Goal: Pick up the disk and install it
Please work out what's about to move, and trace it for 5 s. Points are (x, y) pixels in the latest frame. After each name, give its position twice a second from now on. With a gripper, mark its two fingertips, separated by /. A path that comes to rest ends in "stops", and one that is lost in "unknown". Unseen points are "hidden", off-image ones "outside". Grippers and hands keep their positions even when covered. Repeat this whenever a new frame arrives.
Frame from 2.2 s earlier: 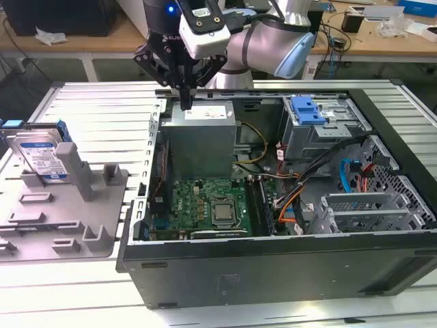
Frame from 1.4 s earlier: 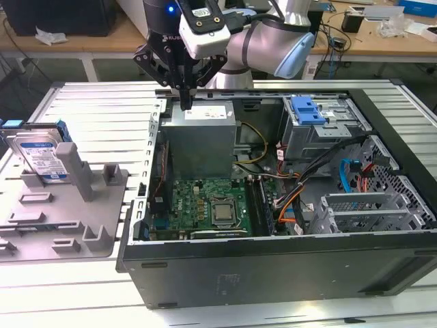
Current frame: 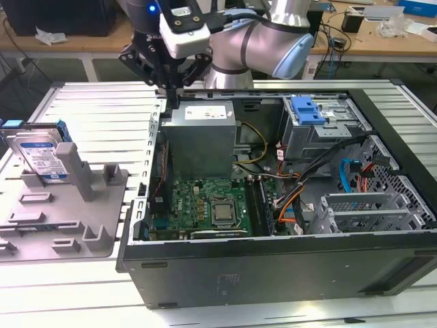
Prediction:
gripper: (174, 107)/(174, 107) (162, 106)/(162, 106) (151, 105)/(151, 105) (139, 105)/(138, 105) (128, 104)/(128, 104) (116, 103)/(116, 103) (104, 102)/(103, 102) (94, 102)/(94, 102) (85, 101)/(84, 101) (73, 101)/(72, 101) (63, 101)/(63, 101)

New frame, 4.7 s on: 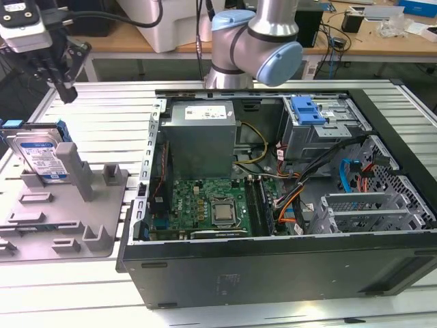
gripper: (69, 101)/(68, 101) (59, 101)/(59, 101) (49, 100)/(48, 100) (41, 100)/(40, 100) (31, 101)/(31, 101) (20, 101)/(20, 101) (14, 101)/(13, 101) stops

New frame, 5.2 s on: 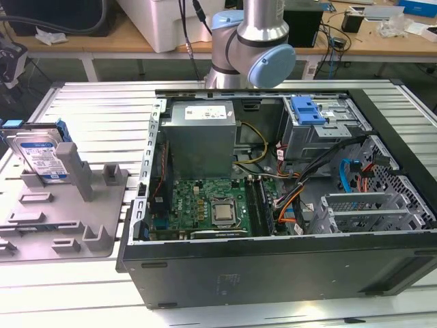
gripper: (13, 101)/(13, 101) (13, 101)/(13, 101) (13, 101)/(13, 101) (12, 101)/(12, 101) (10, 101)/(9, 101) (9, 102)/(9, 102) (8, 102)/(7, 102) (6, 103)/(6, 103) (12, 102)/outside (16, 100)/outside (15, 100)/outside

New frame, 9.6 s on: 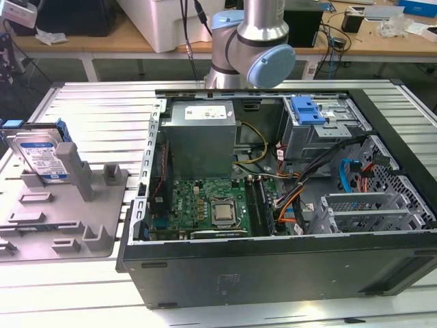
gripper: (8, 102)/outside (10, 102)/outside (9, 102)/outside (9, 102)/outside (8, 103)/outside (8, 104)/outside (8, 106)/outside (9, 107)/outside (10, 109)/outside (11, 111)/(1, 124) (12, 113)/(3, 126)

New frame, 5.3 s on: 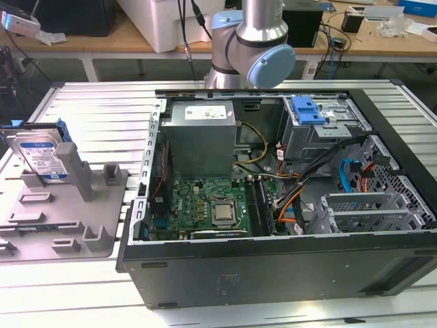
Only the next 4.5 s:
gripper: (13, 114)/(3, 127) (13, 115)/(4, 128) (14, 116)/(4, 129) (15, 117)/(5, 130) (15, 118)/(6, 131) (16, 119)/(6, 133) (16, 121)/(7, 134) (17, 123)/(8, 136) stops

